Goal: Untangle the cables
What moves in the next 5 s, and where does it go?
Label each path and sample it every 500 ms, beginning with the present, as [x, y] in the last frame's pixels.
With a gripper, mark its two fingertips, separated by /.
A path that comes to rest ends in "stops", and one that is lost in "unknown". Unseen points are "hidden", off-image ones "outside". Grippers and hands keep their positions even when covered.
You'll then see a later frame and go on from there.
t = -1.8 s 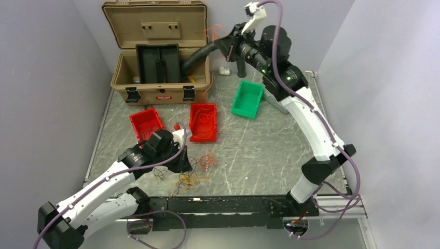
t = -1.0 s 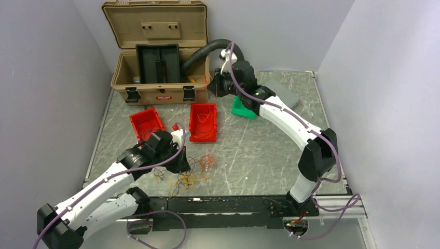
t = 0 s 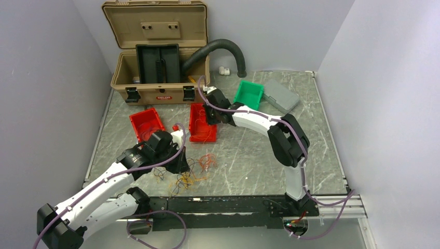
first orange cable: [203, 124] [203, 120] [204, 117] [207, 114] [205, 119] [203, 122] [202, 119] [202, 124] stops
robot's right gripper: [207, 122]/[207, 122] [212, 115]/[212, 115] [214, 108]/[215, 107] [214, 99]/[215, 99] [211, 109]/[211, 109] [205, 117]/[205, 117] [203, 104]/[203, 104] [207, 116]/[207, 116] [195, 118]/[204, 112] [202, 117]/[217, 108] [215, 160]/[227, 149]

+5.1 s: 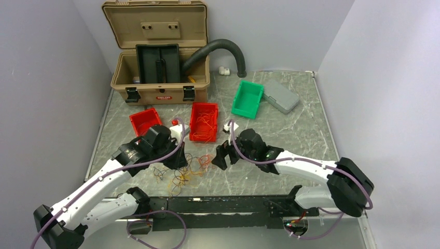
second orange cable: [205, 162] [205, 161] [218, 152] [252, 142] [249, 143] [239, 145] [233, 147] [234, 141] [223, 126] [211, 113] [210, 121]
yellow cable: [183, 176] [182, 175] [179, 171] [191, 173] stops
dark purple cable: [185, 169] [184, 167] [185, 162] [204, 167] [205, 169] [204, 172] stops
robot's left gripper: [187, 164]/[187, 164] [186, 162]/[186, 162] [182, 158]/[182, 158] [182, 156]/[189, 159] [188, 160]/[202, 169] [188, 159]/[204, 168] [184, 155]/[200, 163] [179, 152]/[196, 160] [170, 144]/[188, 151] [164, 143]/[184, 150] [164, 143]/[184, 150]
robot's right gripper: [212, 162]/[223, 150] [204, 161]/[205, 160] [225, 146]/[226, 146] [264, 135]/[265, 135] [250, 143]/[270, 146] [243, 151]/[262, 152] [233, 151]/[251, 148] [242, 146]/[242, 146] [224, 121]/[225, 121] [214, 101]/[215, 101] [205, 115]/[206, 115]

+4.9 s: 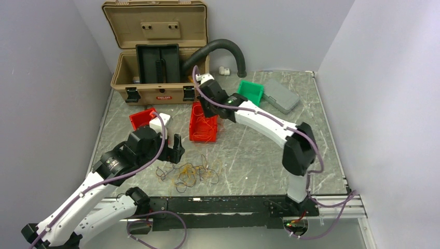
robot's right gripper: [205, 111]/[206, 111] [204, 125]/[207, 124] [202, 109]/[214, 106] [228, 118]/[242, 121] [223, 113]/[229, 124] [222, 120]/[226, 130] [228, 118]/[228, 119] [215, 103]/[216, 104] [208, 114]/[208, 114] [203, 118]/[214, 119] [190, 116]/[202, 111]

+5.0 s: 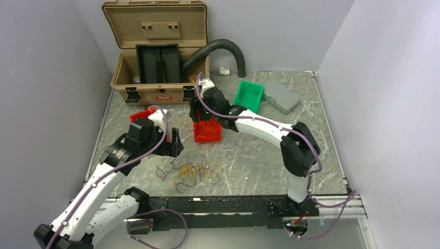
yellow cable: [191, 173] [191, 173] [191, 173] [191, 173] [191, 173] [191, 174] [196, 177] [199, 176] [199, 176] [199, 174] [198, 167]
dark purple cable: [204, 173] [204, 173] [204, 173] [204, 173] [204, 173] [204, 173] [205, 176] [206, 175] [207, 175] [209, 171] [221, 158]
yellow and black cable bundle: [178, 177] [178, 177] [178, 177] [178, 177] [178, 177] [178, 177] [182, 179] [187, 178] [188, 178] [188, 177] [186, 172]
robot's left gripper: [164, 143]/[183, 147] [162, 142]/[181, 146] [163, 142]/[181, 146] [171, 152]/[187, 156] [179, 158]/[193, 163] [191, 168]/[202, 173] [199, 172]/[199, 172] [201, 169]/[201, 169] [202, 170]/[202, 170] [201, 168]/[201, 168] [192, 164]/[192, 164]
robot's right gripper: [190, 115]/[202, 111] [191, 122]/[193, 121] [207, 116]/[208, 116] [204, 119]/[211, 116] [212, 129]/[225, 124] [219, 167]/[229, 161] [217, 165]/[226, 161] [210, 166]/[219, 160] [206, 165]/[211, 160] [211, 159]/[211, 159] [258, 142]/[258, 142]

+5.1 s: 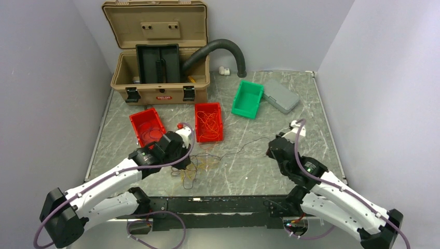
yellow cable: [198, 166] [207, 156] [210, 153] [208, 162] [208, 161] [208, 155] [210, 139] [200, 146] [202, 153] [206, 155] [210, 155]
dark purple cable: [223, 155] [238, 150] [239, 151] [228, 167] [228, 167] [230, 165] [249, 148] [277, 154] [275, 135] [272, 130] [267, 130]
yellow and black cable bundle: [186, 171] [177, 160] [163, 143] [180, 142] [181, 141] [178, 140] [153, 136] [132, 134] [180, 155] [198, 163] [201, 164]
robot's left gripper: [190, 162]/[190, 162] [171, 148]/[171, 148] [155, 135]/[155, 135] [180, 131]/[180, 131] [180, 130]/[180, 130] [177, 131]/[177, 131] [144, 124]/[144, 124] [117, 124]/[117, 124] [176, 129]/[180, 131] [211, 135]/[220, 149] [229, 132]/[238, 149]
robot's right gripper: [270, 142]/[271, 142] [307, 143]/[308, 143] [294, 139]/[298, 141] [245, 143]/[258, 142] [220, 156]/[233, 153] [223, 155]/[223, 155] [272, 130]/[273, 130] [299, 136]/[299, 137] [285, 113]/[285, 113] [272, 107]/[273, 107] [272, 107]/[272, 107]

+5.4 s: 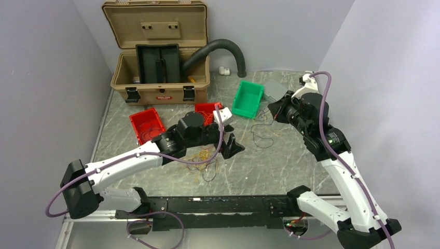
yellow cable: [210, 155] [214, 153] [220, 147] [207, 126] [188, 122] [144, 115] [160, 110] [195, 104] [206, 96] [232, 87] [246, 83]
dark purple cable: [263, 129] [263, 125] [268, 128] [283, 134] [287, 130] [290, 140] [269, 145] [249, 146] [247, 148] [251, 147] [253, 145]
robot's left gripper: [235, 130]/[244, 147] [244, 129]/[255, 141] [244, 141]/[244, 141] [190, 125]/[190, 125] [150, 118]/[150, 118] [113, 116]/[113, 116] [142, 111]/[142, 111] [174, 98]/[174, 98] [182, 89]/[182, 89] [209, 70]/[209, 70] [235, 61]/[235, 61]
robot's right gripper: [270, 105]/[270, 105] [269, 104]/[269, 104] [270, 103]/[271, 103] [302, 126]/[303, 126] [309, 130]/[310, 130] [305, 132]/[305, 132] [280, 129]/[280, 129] [264, 131]/[264, 131] [260, 134]/[260, 134] [262, 134]/[263, 134] [268, 130]/[269, 130]

